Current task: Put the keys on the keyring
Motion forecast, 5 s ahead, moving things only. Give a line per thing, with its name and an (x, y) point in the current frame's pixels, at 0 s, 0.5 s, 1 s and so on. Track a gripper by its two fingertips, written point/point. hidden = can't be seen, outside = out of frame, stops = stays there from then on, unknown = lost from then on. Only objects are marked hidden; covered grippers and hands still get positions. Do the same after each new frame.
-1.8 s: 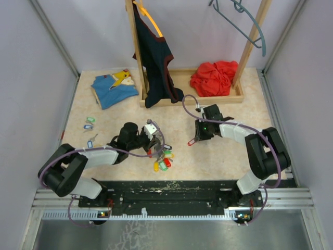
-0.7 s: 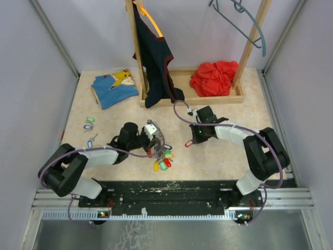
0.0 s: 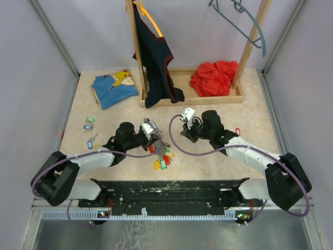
robot's left gripper: (160, 138)/(160, 138) (161, 140)/(161, 140) (162, 144)/(162, 144) (163, 146)/(163, 146) (163, 146)/(163, 146) (163, 147)/(163, 147) (164, 147)/(164, 147) (164, 148)/(164, 148) stops
robot's right gripper: (181, 133)/(181, 133) (173, 134)/(173, 134) (169, 143)/(169, 143) (168, 145)/(168, 145) (168, 145)/(168, 145) (168, 146)/(168, 145) (168, 147)/(168, 147) (168, 147)/(168, 147) (168, 147)/(168, 147) (167, 147)/(167, 146) (165, 148)/(165, 148)

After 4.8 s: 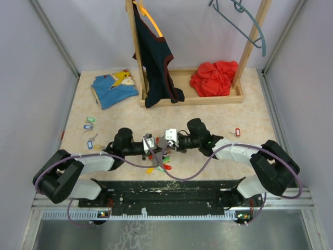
robot's left gripper: (163, 150)/(163, 150) (163, 150)/(163, 150) (163, 148)/(163, 148) (162, 147)/(162, 147) (159, 143)/(159, 143) stops
robot's right gripper: (166, 148)/(166, 148) (164, 149)/(164, 149) (165, 148)/(165, 148) (167, 150)/(167, 150) (175, 147)/(175, 147) (185, 143)/(185, 143) (182, 135)/(182, 135) (173, 139)/(175, 136) (160, 144)/(161, 141) stops

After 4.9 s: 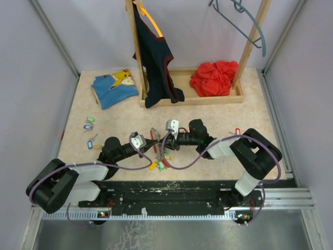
robot's left gripper: (158, 141)/(158, 141) (158, 142)/(158, 142) (158, 141)/(159, 143) (160, 141)/(162, 146) (163, 143)/(164, 147) (163, 144)/(164, 146) (163, 144)/(163, 144) (164, 145)/(164, 145) (162, 142)/(162, 142) (158, 138)/(158, 138) (156, 137)/(156, 137)
robot's right gripper: (158, 144)/(159, 142) (158, 143)/(158, 142) (160, 142)/(160, 141) (164, 143)/(164, 143) (164, 143)/(164, 142) (164, 143)/(164, 143) (163, 144)/(163, 144) (163, 143)/(163, 143) (166, 137)/(168, 132) (175, 138)/(180, 135) (175, 137)/(179, 135)

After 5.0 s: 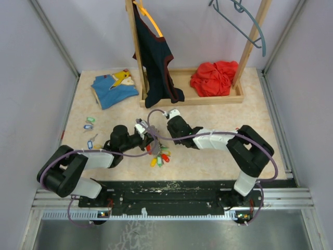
robot's left gripper: (156, 137)/(156, 137) (156, 137)/(156, 137) (156, 137)/(156, 137) (156, 137)/(156, 137) (156, 138)/(156, 138) (156, 138)/(156, 138) (159, 141)/(159, 141) (161, 143)/(161, 143) stops
robot's right gripper: (175, 137)/(179, 135) (177, 137)/(180, 135) (179, 137)/(181, 136) (180, 136)/(180, 136) (174, 132)/(174, 132) (167, 139)/(167, 139) (167, 145)/(167, 145) (165, 144)/(165, 144) stops

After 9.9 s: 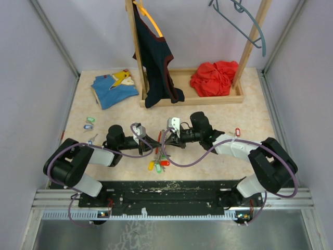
key with red tag: hidden hidden hidden hidden (183, 153) (182, 149) (182, 148) (182, 148) (182, 148) (182, 147) (179, 134)
robot's left gripper: (161, 145)/(161, 145) (161, 145)/(161, 145) (161, 145)/(161, 145) (160, 140)/(160, 140) stops
robot's right gripper: (165, 143)/(165, 143) (165, 143)/(165, 142) (165, 143)/(165, 143) (174, 149)/(174, 149) (185, 146)/(185, 146) (184, 143)/(185, 142) (183, 141)/(186, 140) (183, 141)/(185, 141) (183, 143)/(184, 143) (183, 142)/(183, 142) (180, 134)/(180, 134)

